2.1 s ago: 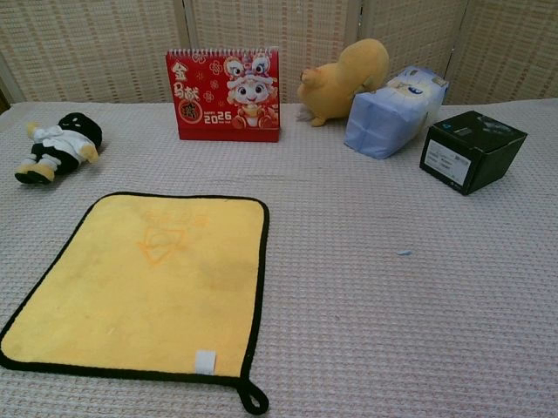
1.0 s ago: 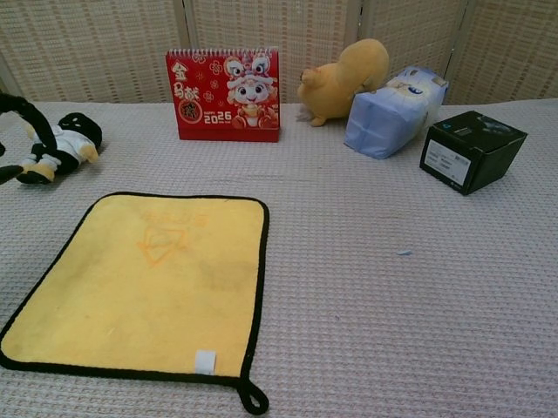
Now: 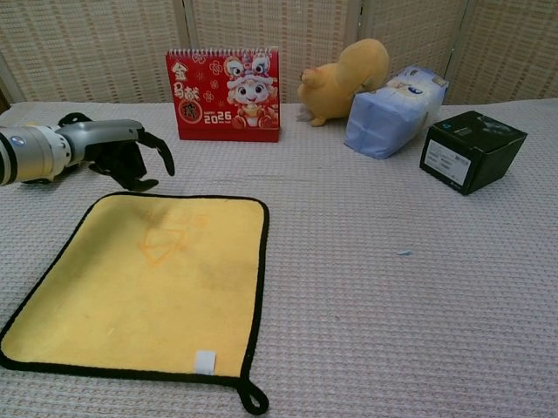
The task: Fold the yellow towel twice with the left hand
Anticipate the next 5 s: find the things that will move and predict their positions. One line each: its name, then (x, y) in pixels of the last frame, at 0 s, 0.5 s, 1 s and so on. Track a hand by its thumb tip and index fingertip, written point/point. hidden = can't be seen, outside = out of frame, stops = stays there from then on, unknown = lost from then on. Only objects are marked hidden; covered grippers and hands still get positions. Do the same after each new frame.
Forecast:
yellow towel with dark backing: (152, 286) (152, 286) (152, 286) (152, 286) (152, 286) (151, 285) (151, 291) (148, 307) (139, 318) stops
left robot hand: (157, 182)/(173, 174) (162, 199)/(173, 185) (170, 205)/(179, 191) (175, 206)/(179, 194) (176, 205)/(175, 195) (176, 204)/(170, 196) (160, 227)/(152, 219) (122, 277)/(112, 269) (121, 316)/(110, 307) (107, 341)/(97, 332) (102, 347)/(107, 317)

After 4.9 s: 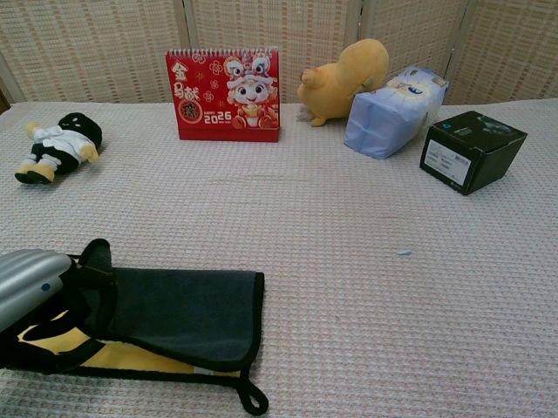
yellow towel with dark backing: (139, 320) (142, 326) (142, 326) (142, 326) (142, 326) (142, 326) (142, 326) (141, 326) (141, 327) (139, 333) (134, 335)
left robot hand: (103, 343)/(97, 335) (97, 363)/(147, 245) (98, 254)/(125, 233) (119, 241)/(151, 226) (129, 254)/(156, 246) (130, 260)/(153, 257) (123, 258)/(138, 259) (108, 247)/(118, 246) (43, 260)/(53, 264) (16, 293)/(50, 274) (0, 244)/(39, 190)

